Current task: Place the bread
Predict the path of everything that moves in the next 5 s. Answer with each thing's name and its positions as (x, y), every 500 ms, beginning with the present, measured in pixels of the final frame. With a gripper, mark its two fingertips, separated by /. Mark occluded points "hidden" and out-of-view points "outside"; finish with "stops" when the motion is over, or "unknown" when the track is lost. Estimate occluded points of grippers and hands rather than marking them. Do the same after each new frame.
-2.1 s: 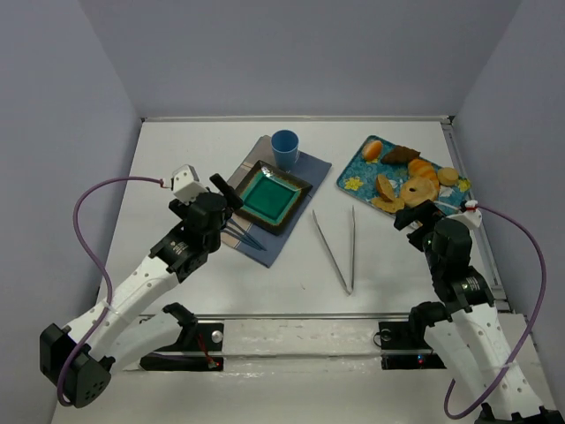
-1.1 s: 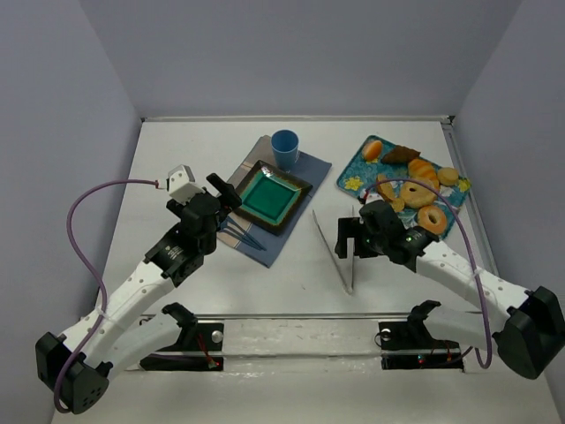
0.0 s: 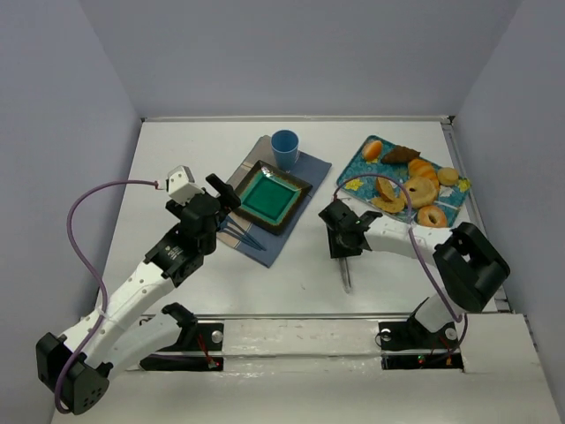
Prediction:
metal tongs: (343, 250) (353, 230) (376, 194) (381, 184) (383, 182) (365, 183) (286, 201) (276, 199) (339, 203) (389, 221) (396, 225)
thick bread slice: (385, 187) (385, 187) hidden hidden hidden hidden (267, 194) (259, 198) stops
robot's right gripper: (335, 255)/(345, 254) (345, 234)/(355, 234) (372, 200)/(385, 201) (379, 195)/(396, 194) (380, 200)/(390, 199) (363, 185)/(371, 184) (279, 213)/(285, 209) (271, 208)/(287, 199) (324, 197)/(341, 197) (388, 224)/(404, 233) (388, 229)/(401, 236)

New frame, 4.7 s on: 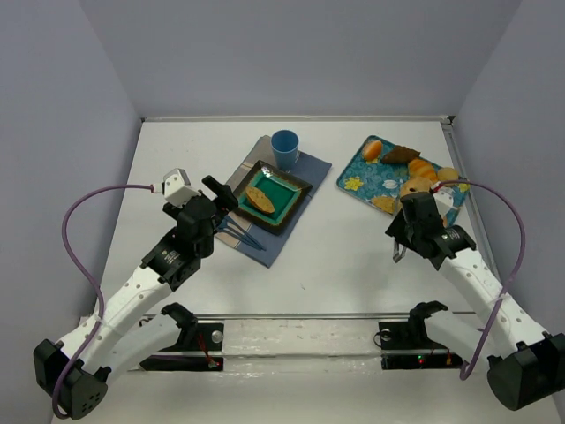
metal tongs: (398, 228) (395, 224) (391, 222) (388, 206) (361, 189) (322, 196) (311, 195) (350, 170) (375, 154) stops
flat bread slice: (388, 204) (388, 202) (382, 199) (374, 177) (337, 158) (297, 179) (275, 189) stops
robot's right gripper: (392, 229)/(407, 237) (387, 226)/(398, 233) (383, 222)/(389, 227) (393, 214)/(395, 215) (347, 191)/(349, 192) (300, 208)/(303, 208) (300, 200)/(313, 201) (350, 168)/(365, 172) (365, 155)/(382, 160) (362, 159)/(378, 164) (366, 164)/(376, 168)

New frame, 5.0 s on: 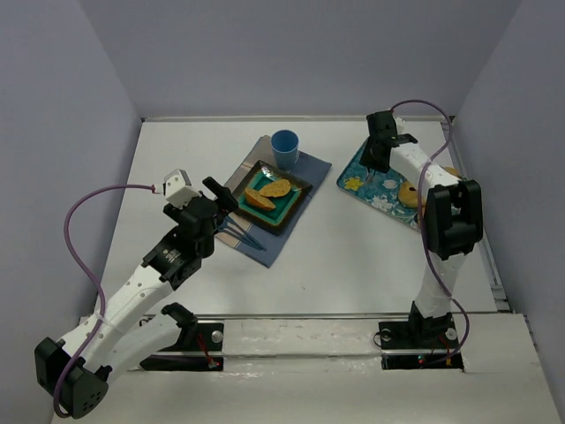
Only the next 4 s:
metal tongs: (374, 158) (336, 170) (296, 180) (281, 182) (281, 176) (284, 164) (345, 212) (346, 242) (339, 245)
small orange bread roll: hidden (302, 155) (279, 165) (265, 171) stops
robot's right gripper: (368, 164)/(377, 168) (354, 164)/(364, 166) (286, 197)/(293, 192) (281, 187)/(290, 181) (279, 192)/(291, 184) (279, 172)/(292, 164) (335, 214)/(350, 213) (333, 243)/(358, 244) (342, 220)/(369, 224)

